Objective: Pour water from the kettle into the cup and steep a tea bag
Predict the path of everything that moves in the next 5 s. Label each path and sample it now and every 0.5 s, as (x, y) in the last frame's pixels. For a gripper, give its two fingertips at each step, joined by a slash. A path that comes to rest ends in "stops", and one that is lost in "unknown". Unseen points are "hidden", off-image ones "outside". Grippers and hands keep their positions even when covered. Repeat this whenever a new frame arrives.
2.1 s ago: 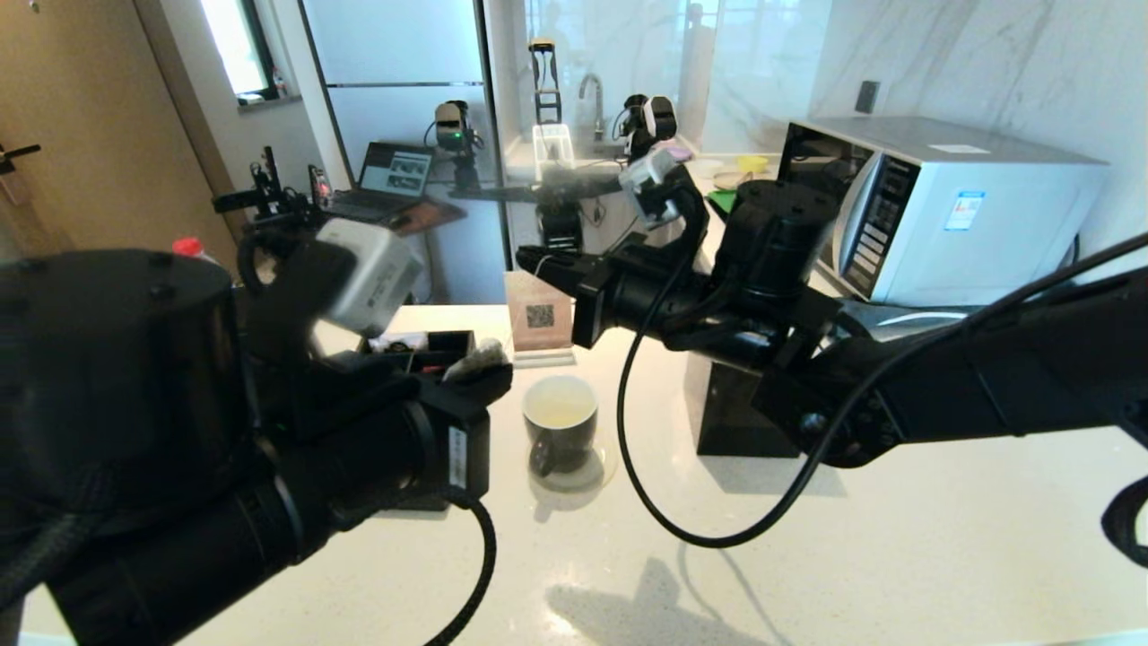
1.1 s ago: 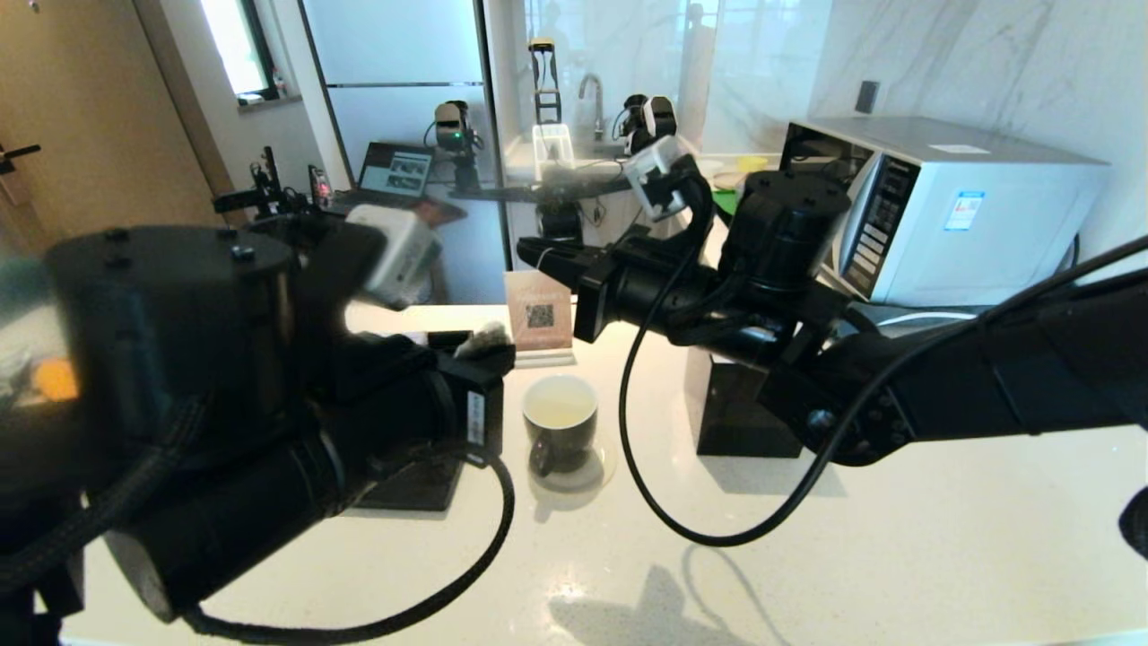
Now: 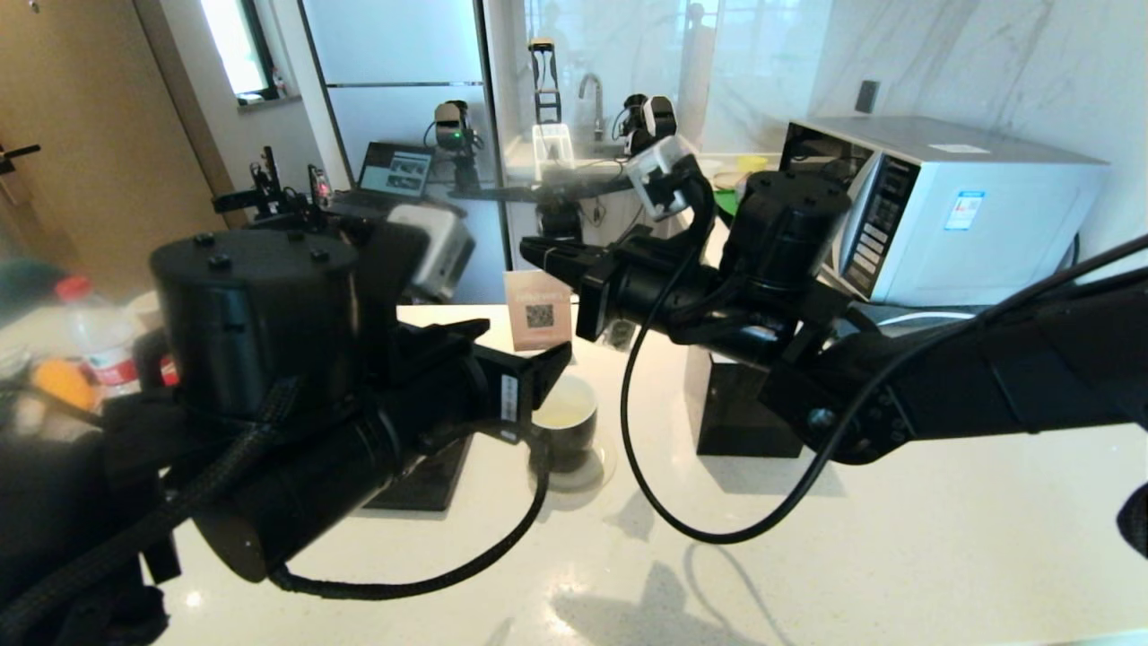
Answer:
tea bag: (621, 332) (632, 329) (643, 326) (653, 323) (658, 328) (565, 338) (626, 345) (595, 341) (581, 353) (616, 374) (591, 387)
robot's left gripper: (493, 323)/(575, 342) (445, 333)/(539, 352) (424, 373)/(470, 382) (377, 443)/(379, 443) (232, 540)/(235, 540) (127, 580)/(131, 579) outside outside outside stops
robot's right gripper: (503, 234)/(504, 233) (526, 217)/(528, 216) (538, 204)/(540, 203) (546, 187)/(547, 187) (544, 184)/(546, 183) (542, 187)/(544, 186) (542, 187)/(543, 187) (542, 188)/(544, 187) (542, 196)/(544, 195) (532, 201)/(534, 201) (518, 239)/(520, 238)

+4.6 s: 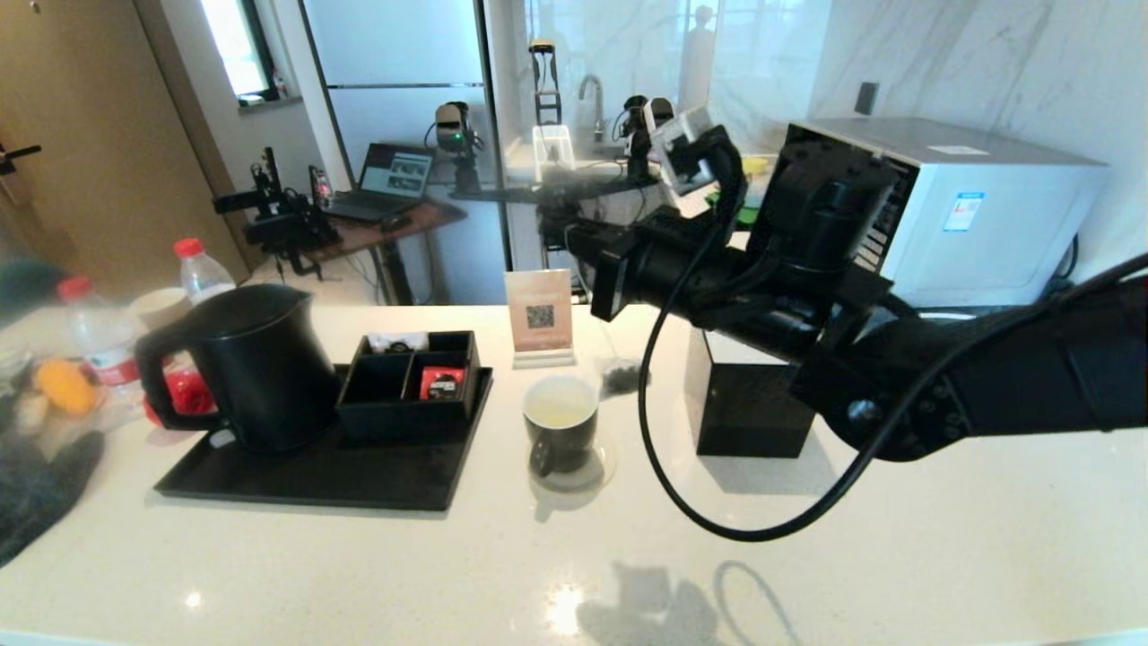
tea bag: (622, 379) (583, 389) (543, 399) (527, 406) (553, 409) (562, 416) hidden (561, 420) hidden hidden (558, 424)
robot's right gripper: (526, 209)/(528, 208) (517, 248)/(518, 247) (513, 291)/(515, 290) (507, 278)/(509, 277) (514, 274)/(516, 273) (516, 302)/(518, 301) (532, 349)/(534, 348) (532, 313)/(533, 312) (532, 280)/(533, 279) (538, 354)/(539, 353) (533, 315)/(534, 314)

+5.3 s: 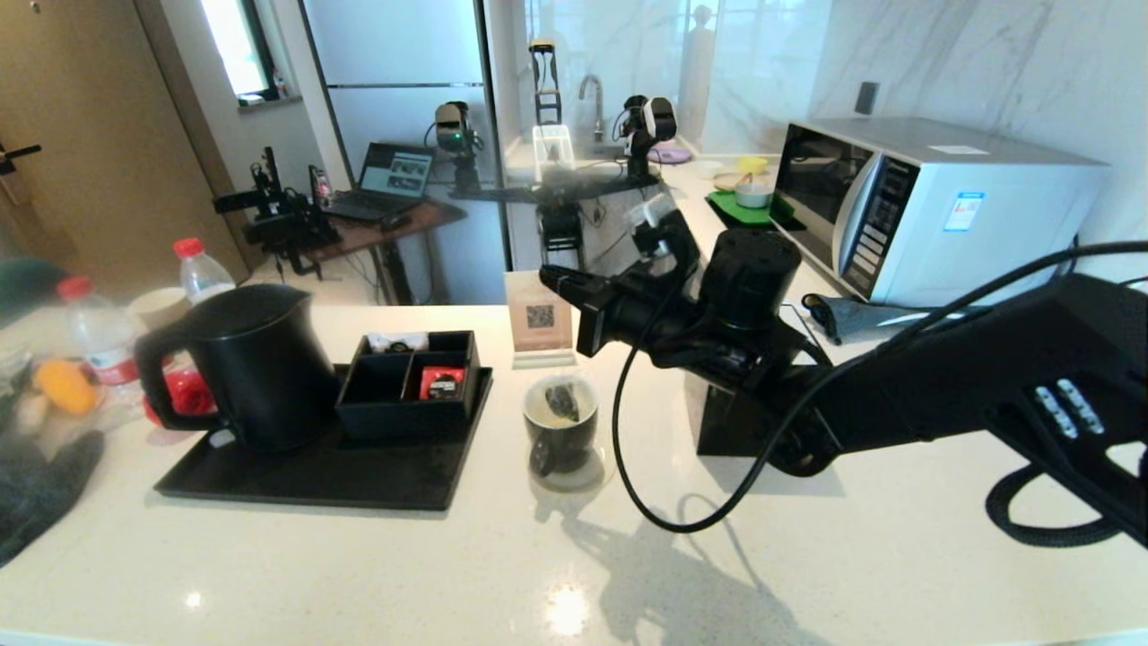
tea bag: (561, 402) (561, 413) hidden hidden (563, 402) (569, 401) (580, 399) (636, 374) (709, 310) (769, 306) (754, 318)
robot's right gripper: (527, 262)/(528, 261) (534, 306)/(536, 305) (540, 352)/(541, 351) (533, 300)/(534, 299) (539, 263)/(541, 262) (545, 278)/(546, 277) (557, 266)/(558, 265) (602, 205)/(603, 204) (712, 146)/(714, 145) (767, 158)/(769, 157) (761, 185)/(763, 184)

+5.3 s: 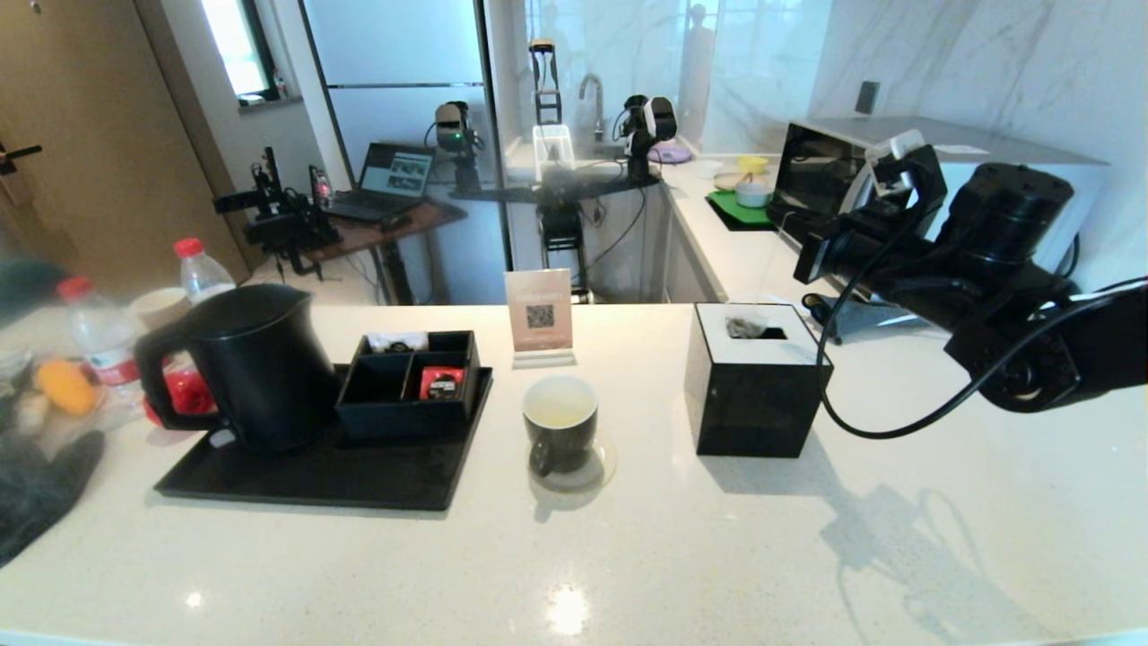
tea bag: (743, 327) (745, 331) (751, 332) (766, 328) hidden (761, 336) hidden hidden hidden hidden hidden
robot's right gripper: (758, 198)/(760, 198) (749, 239)/(751, 238) (759, 236)/(761, 235) (772, 189)/(774, 188) (768, 260)/(769, 260) (770, 215)/(771, 215) (770, 221)/(771, 220) (767, 228)/(769, 227) (762, 246)/(796, 229) (794, 280)/(846, 247) (793, 300)/(849, 262)

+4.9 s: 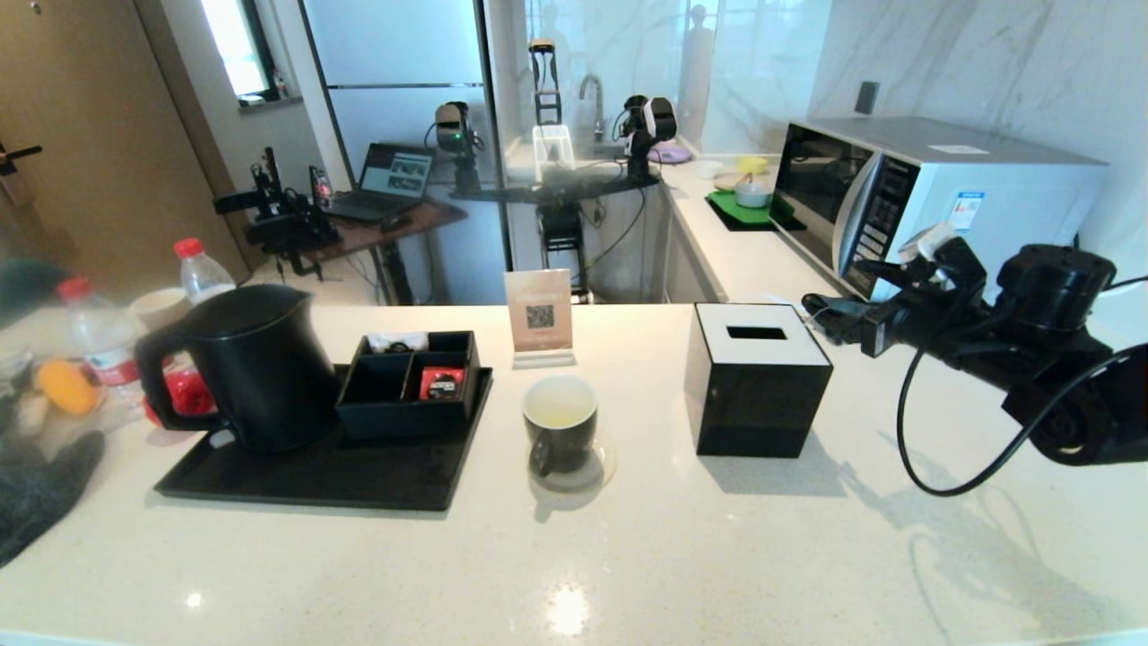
robot's right gripper: (792, 293)/(848, 255) (803, 310)/(861, 272) (813, 318)/(872, 281) (803, 344)/(859, 305) (790, 360)/(843, 319) (798, 376)/(852, 337) (828, 362)/(888, 326) (847, 359)/(912, 322) (871, 350)/(918, 323) (926, 336)/(927, 335) (973, 357)/(975, 356)

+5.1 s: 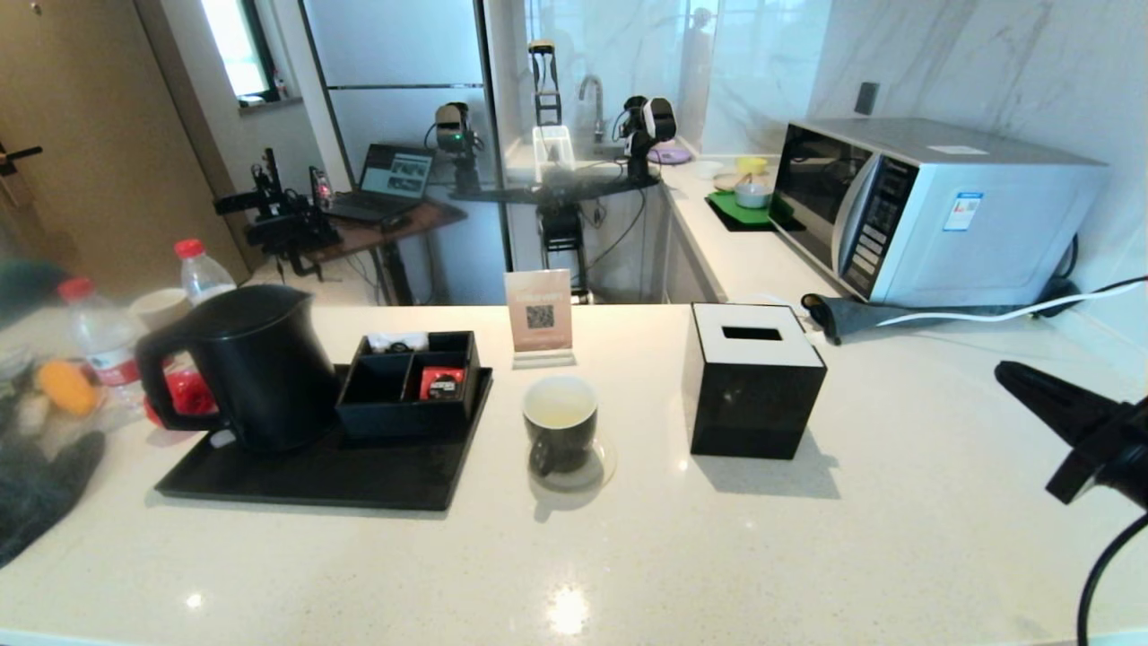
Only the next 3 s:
robot's right gripper: (981, 358)/(982, 357) (1045, 386)/(1047, 385) (1113, 470)/(1116, 469) outside outside outside outside

